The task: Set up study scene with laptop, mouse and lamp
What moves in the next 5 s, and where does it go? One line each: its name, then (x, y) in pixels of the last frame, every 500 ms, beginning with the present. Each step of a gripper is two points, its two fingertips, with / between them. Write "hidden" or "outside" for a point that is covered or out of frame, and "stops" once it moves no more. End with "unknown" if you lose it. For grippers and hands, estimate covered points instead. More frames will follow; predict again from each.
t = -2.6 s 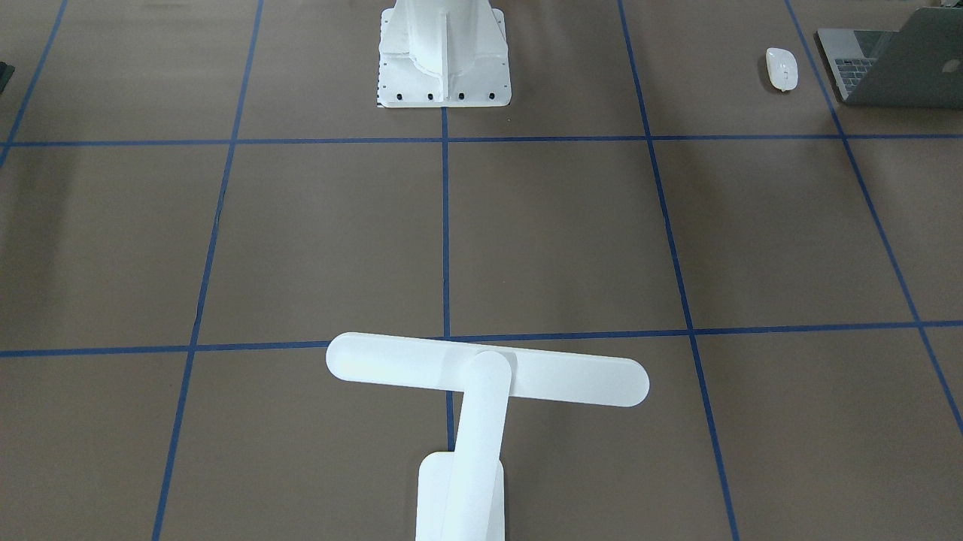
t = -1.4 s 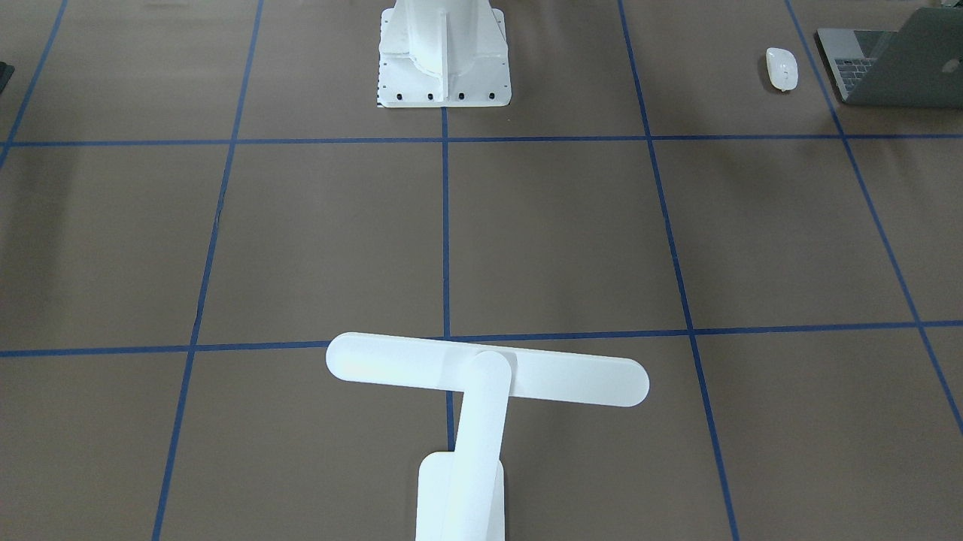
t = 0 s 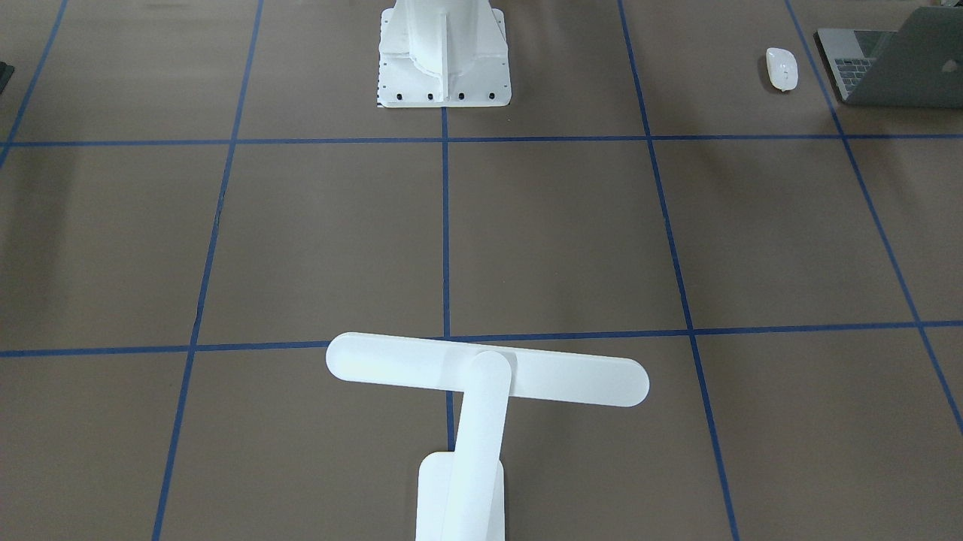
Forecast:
grey laptop: (903, 63) (903, 63) (903, 63) (903, 63) (903, 61) (904, 62) (917, 73) (928, 89) (931, 121) (934, 153) (922, 187)

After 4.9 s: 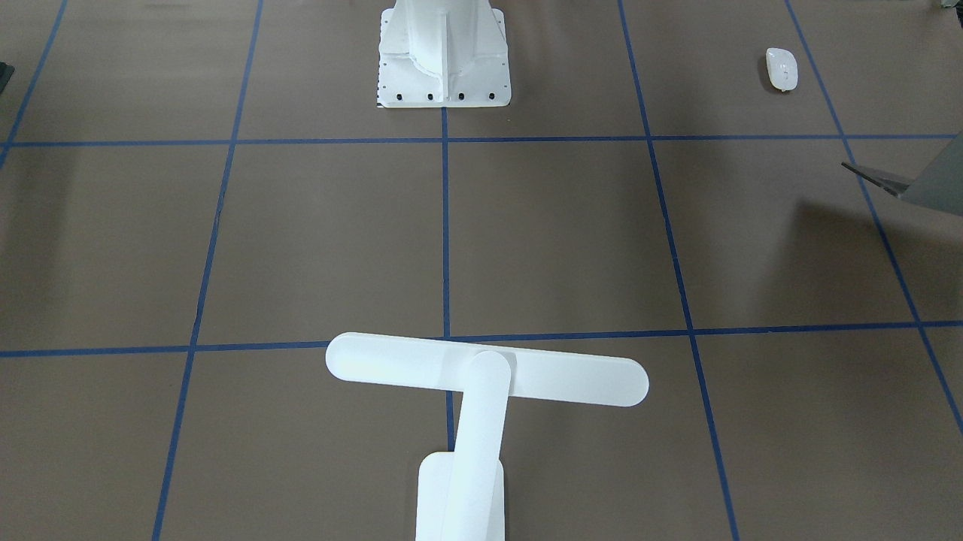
grey laptop: (936, 177) (882, 213) (829, 250) (711, 267) (615, 280) (556, 292) (498, 305) (478, 318) (469, 331) (463, 340) (463, 340)
robot's left gripper: outside outside outside (795, 249)/(796, 251) (649, 259)/(650, 262) (562, 282)/(563, 285) (521, 313)/(522, 315) (502, 338)/(502, 340) (497, 343)/(497, 345) (491, 340)/(492, 342) (489, 320)/(494, 353)

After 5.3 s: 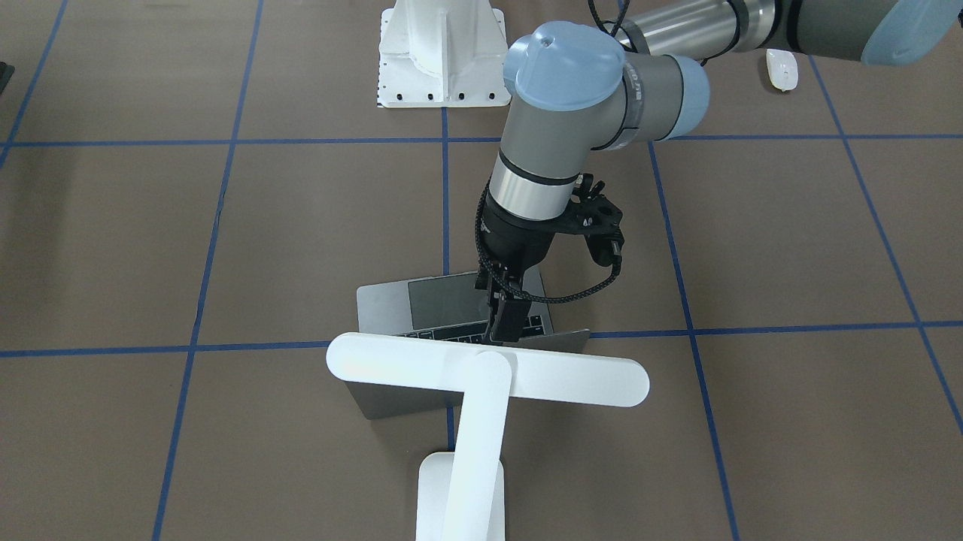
robot's left gripper: (484, 293)/(491, 346) (567, 234)/(554, 273) (687, 210)/(644, 228) (823, 213)/(762, 218) outside/(937, 194) outside outside outside outside outside outside

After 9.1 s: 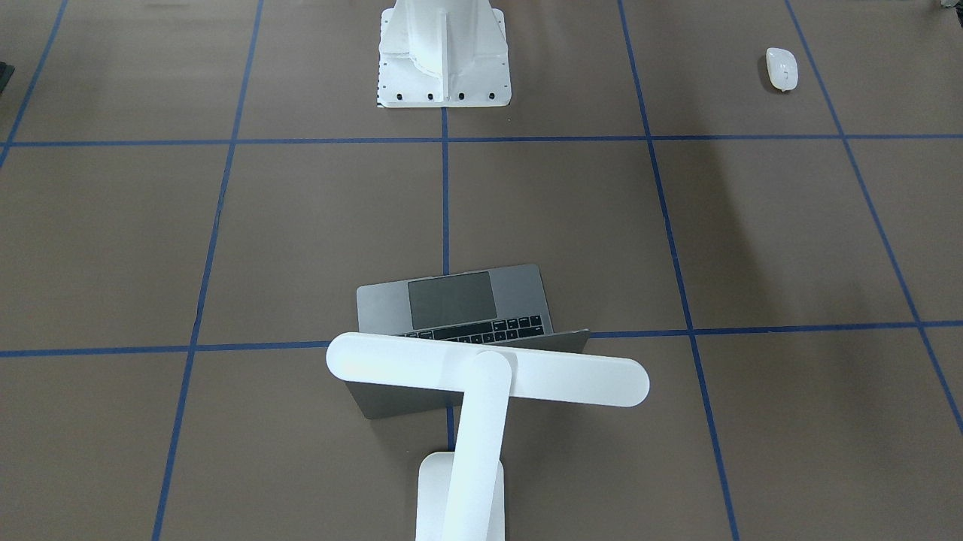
black mouse pad: (5, 75) (6, 73) (7, 72) (7, 72) (7, 77) (6, 80) hidden hidden hidden (83, 308) (172, 296)
robot's right gripper: outside outside outside outside outside outside outside outside outside outside (140, 273)/(140, 273)

